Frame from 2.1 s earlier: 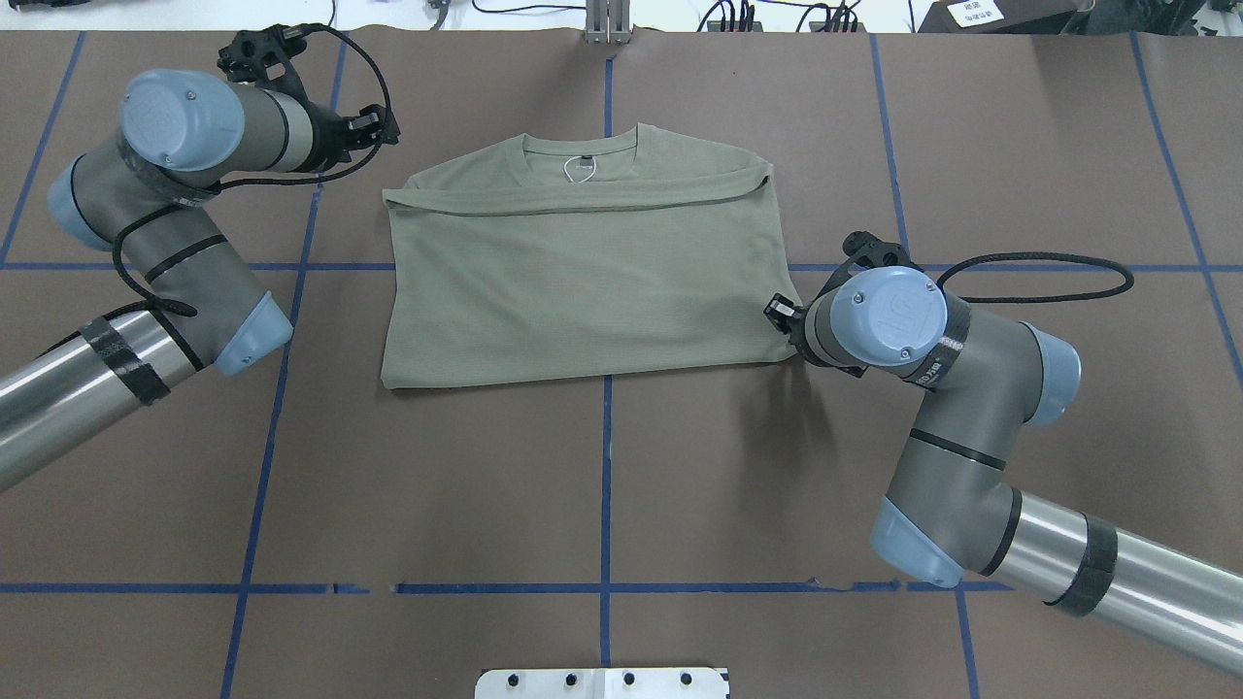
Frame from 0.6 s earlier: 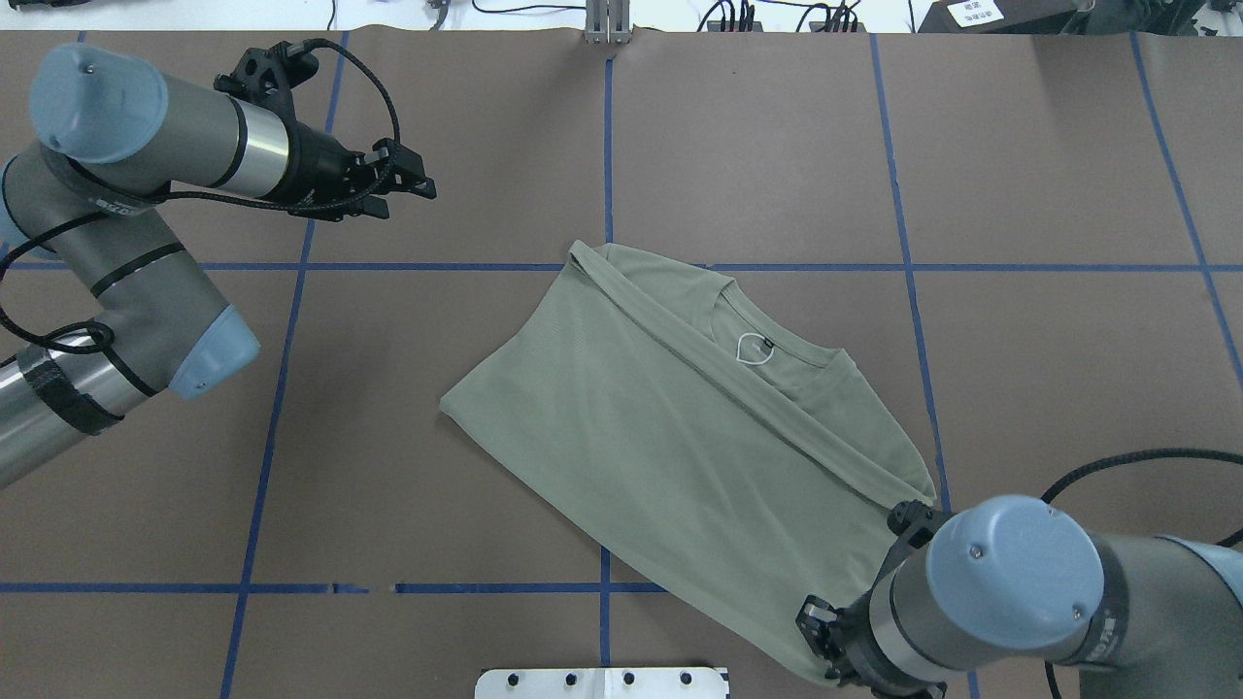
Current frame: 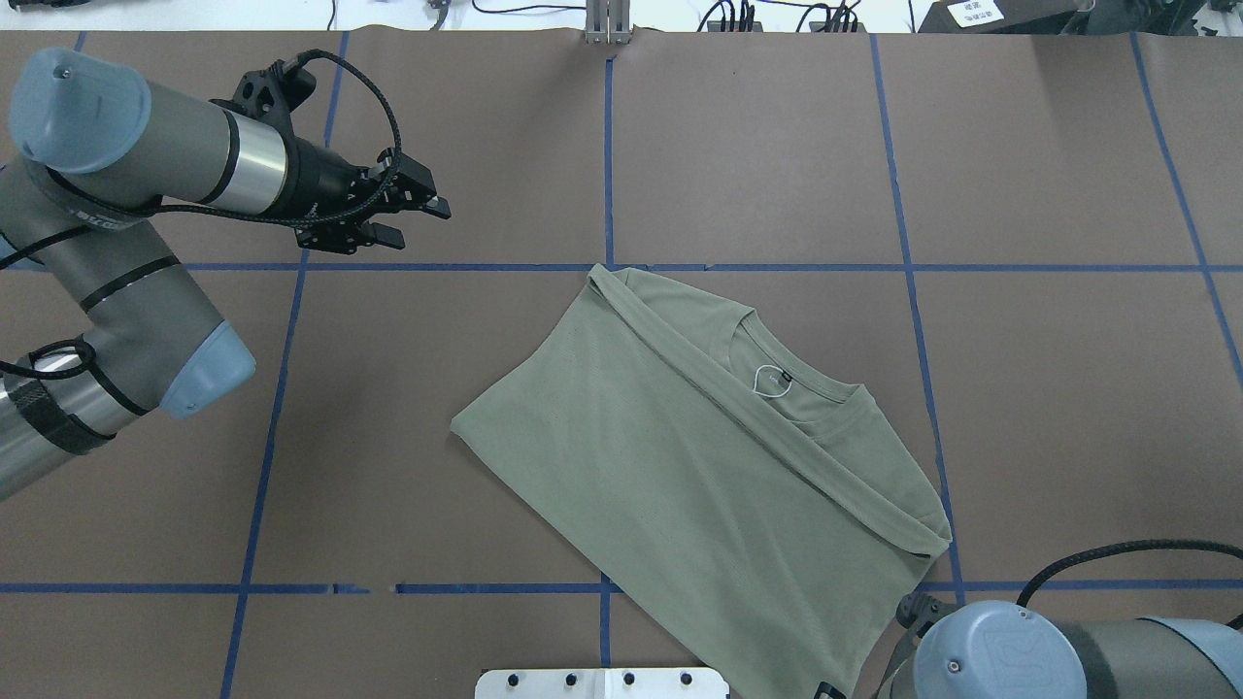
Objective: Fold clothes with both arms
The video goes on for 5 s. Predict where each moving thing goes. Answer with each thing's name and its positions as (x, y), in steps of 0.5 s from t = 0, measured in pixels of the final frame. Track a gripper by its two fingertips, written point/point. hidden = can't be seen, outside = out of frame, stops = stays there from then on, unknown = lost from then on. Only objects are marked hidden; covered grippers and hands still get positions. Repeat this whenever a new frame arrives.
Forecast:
robot's left gripper: (405, 241)/(447, 214) (438, 323)/(481, 289) (450, 405)/(494, 371) (441, 430)/(486, 397) (451, 445)/(490, 419) (454, 431)/(484, 412) (456, 403)/(456, 403) (451, 400)/(453, 399) (438, 417)/(463, 403) (449, 435)/(473, 422) (462, 443)/(467, 440)
robot's right gripper: outside (795, 571)/(871, 637) (811, 413)/(883, 474) (804, 384)/(874, 438) (787, 379)/(856, 432) stops

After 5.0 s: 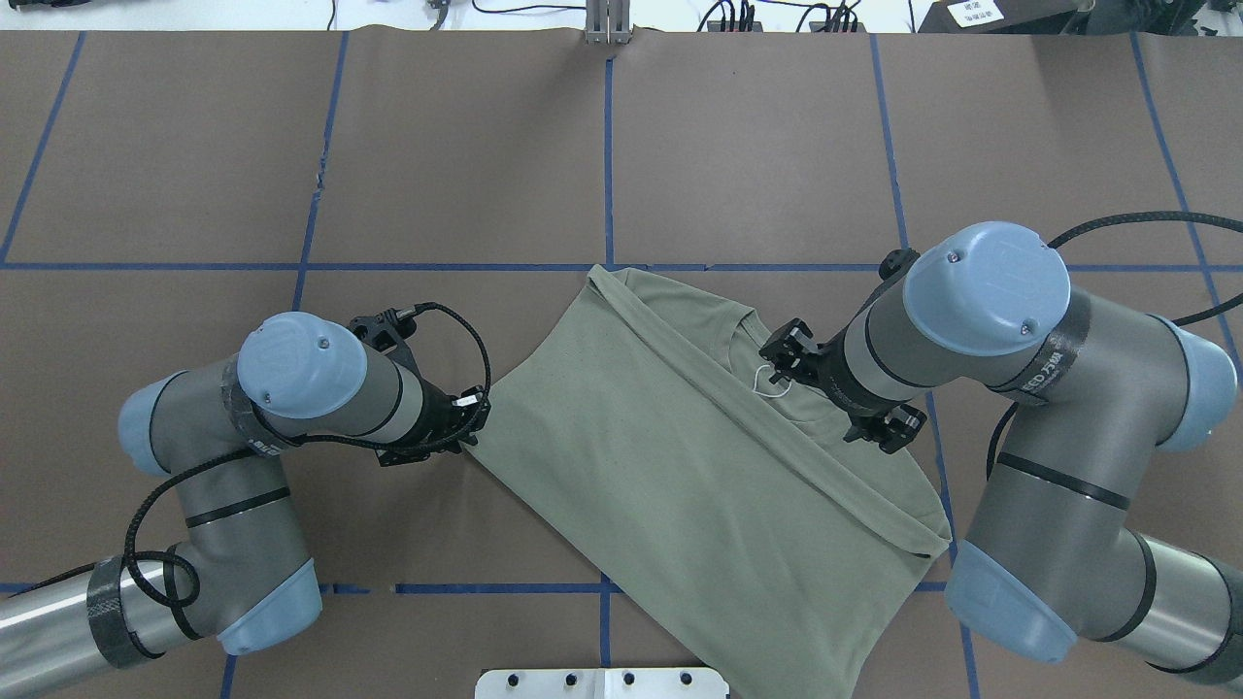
olive green T-shirt: (713, 483) (680, 457) (645, 422) (606, 371) (583, 340) stops
robot's left gripper: (461, 443)/(468, 439) (443, 394)/(444, 394) (423, 287)/(424, 286) (455, 167)/(455, 167) (474, 138)/(476, 137) (419, 177)/(453, 161) (363, 181)/(397, 164) (336, 178)/(370, 158) stops
robot's right gripper: (779, 379)/(846, 432) (780, 381)/(847, 433) (775, 369)/(842, 421) (762, 338)/(829, 390) (740, 327)/(805, 379) (680, 348)/(749, 386) (640, 407)/(715, 419) (626, 446)/(701, 439) (625, 472)/(698, 455) (633, 494)/(704, 474) (653, 502)/(724, 481)

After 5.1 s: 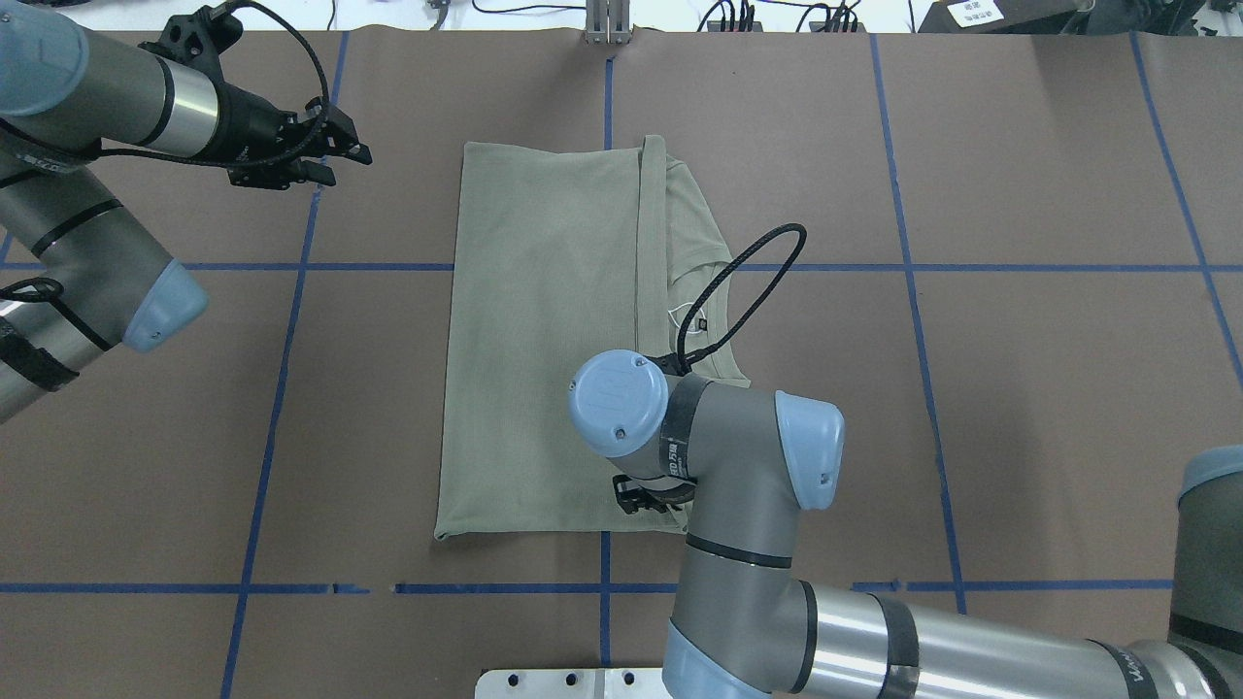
robot's right gripper: (668, 505)/(739, 483) (765, 515)/(838, 487) (735, 473)/(809, 446) (679, 377)/(747, 352) (662, 324)/(725, 299) (736, 286)/(797, 256) (726, 240)/(791, 212) (661, 211)/(729, 195) (650, 260)/(718, 274) (657, 365)/(720, 404) (659, 440)/(712, 494)

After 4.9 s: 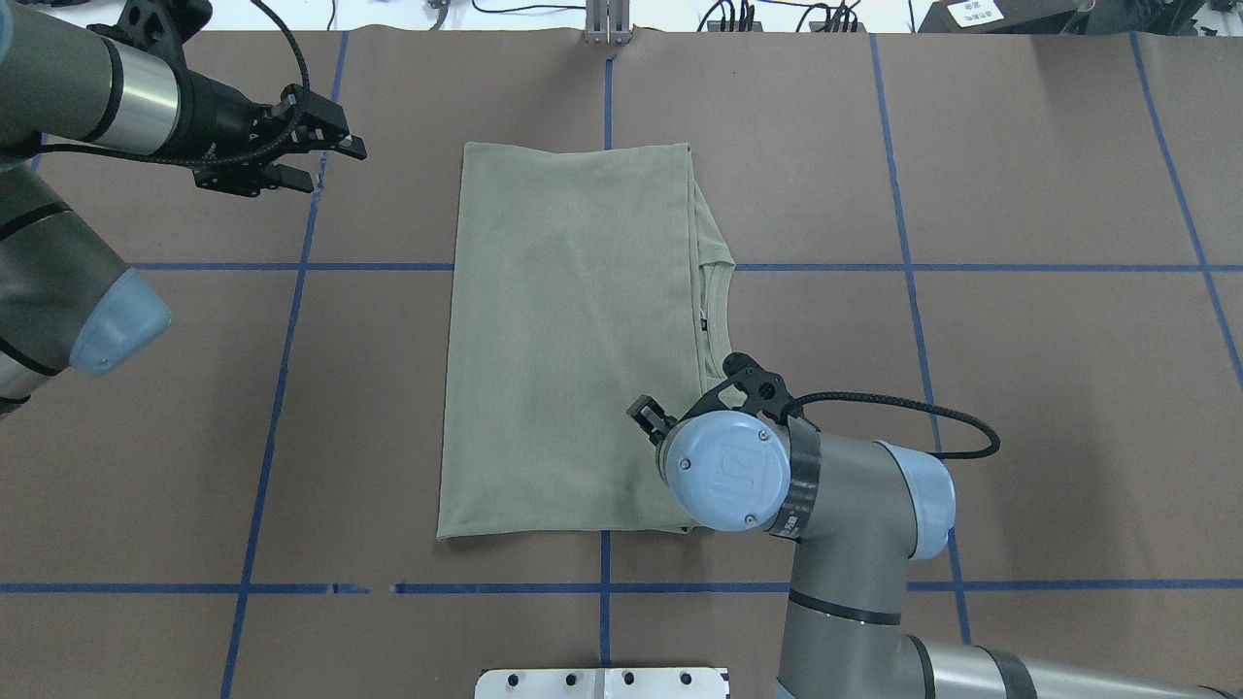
robot's left gripper: (314, 182)/(362, 153) (312, 185)/(360, 155) (312, 183)/(360, 153) (311, 181)/(359, 151) (310, 180)/(358, 149) (296, 191)/(344, 161) (305, 203)/(352, 170) (381, 353)/(424, 313) (419, 512)/(459, 470) (430, 542)/(470, 503) (439, 543)/(473, 510)
robot's right gripper: (655, 425)/(711, 477) (668, 456)/(720, 512) (668, 470)/(718, 522) (673, 476)/(716, 520) (681, 483)/(709, 512) (692, 489)/(696, 494) (688, 480)/(693, 486) (694, 485)/(699, 490) stops

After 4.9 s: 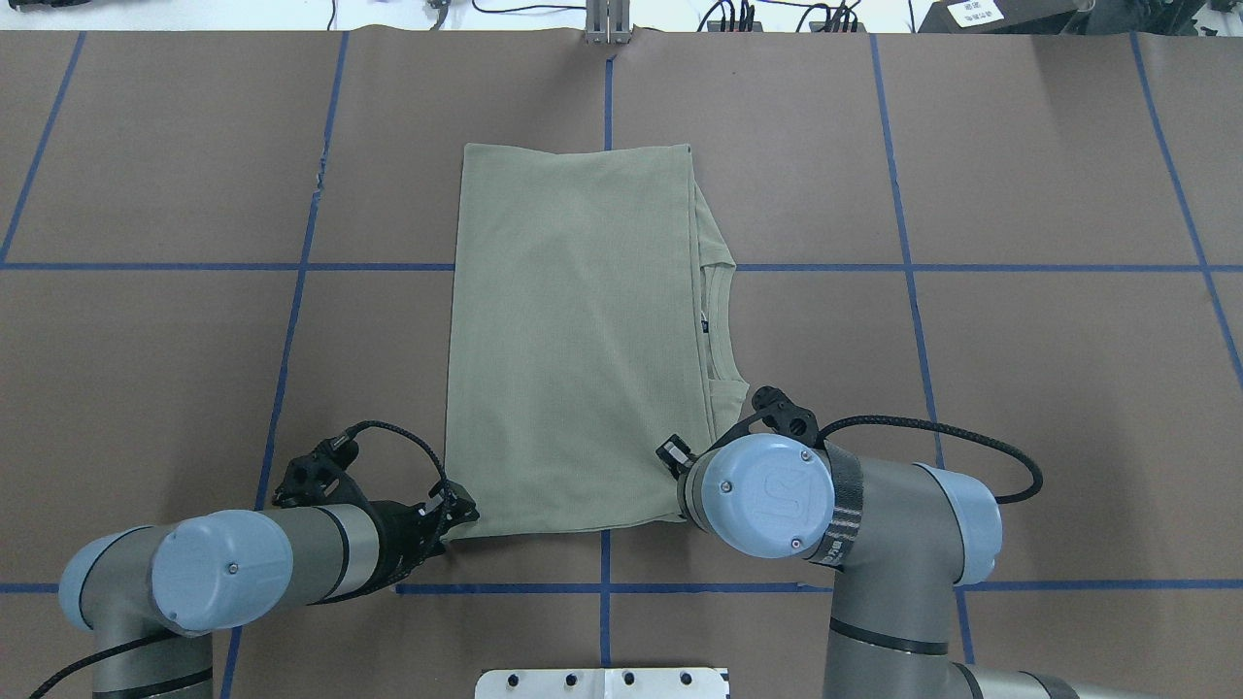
olive green T-shirt: (583, 340) (585, 342) (589, 350) (594, 396) (594, 413) (598, 392) (603, 364) (601, 351) (598, 340) stops
robot's left gripper: (438, 543)/(473, 508) (455, 530)/(463, 522) (465, 525)/(467, 523) (462, 582)/(464, 579) (464, 559)/(466, 555) (460, 408)/(462, 406) (466, 316)/(468, 313) (457, 279)/(460, 276) (384, 177)/(417, 155) (298, 154)/(358, 132) (67, 102)/(134, 118)
robot's right gripper: (693, 489)/(698, 494) (694, 489)/(698, 495) (696, 494)/(701, 499) (711, 549)/(716, 555) (724, 514)/(729, 521) (719, 377)/(723, 383) (696, 306)/(701, 312) (693, 273)/(697, 279) (722, 171)/(759, 197) (845, 130)/(908, 154) (1053, 112)/(1123, 128)

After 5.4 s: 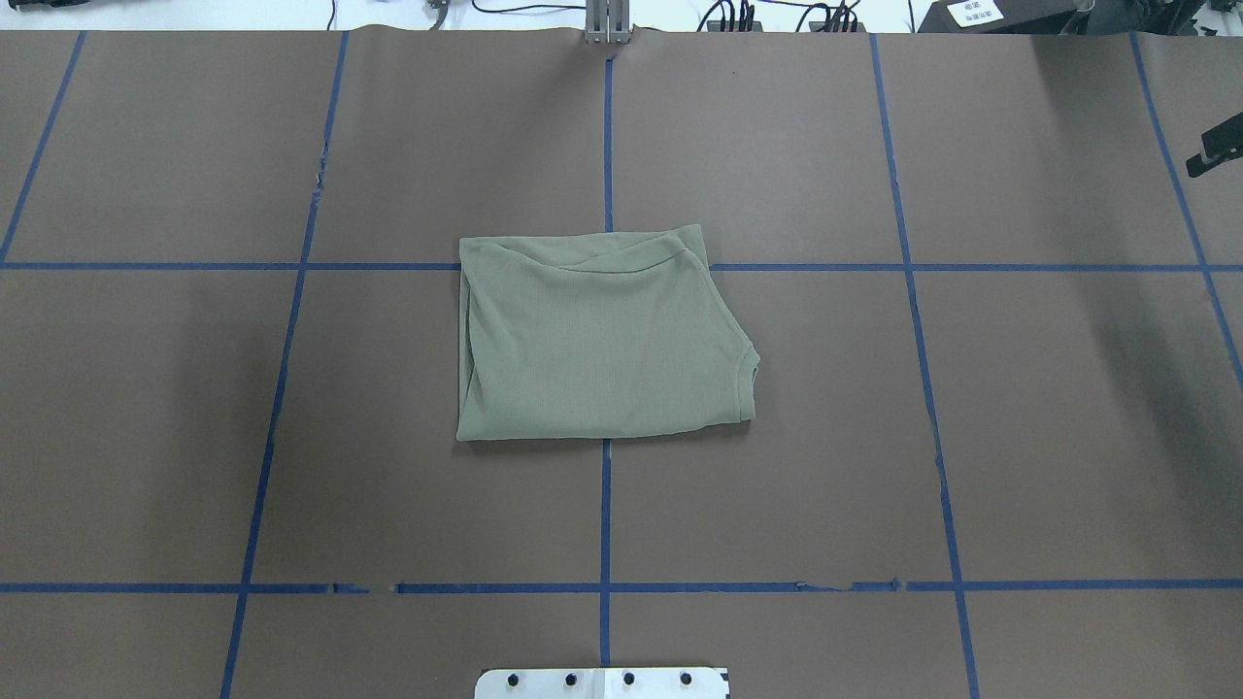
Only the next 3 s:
robot's right gripper: (1188, 168)/outside (1225, 212)/outside outside outside stops

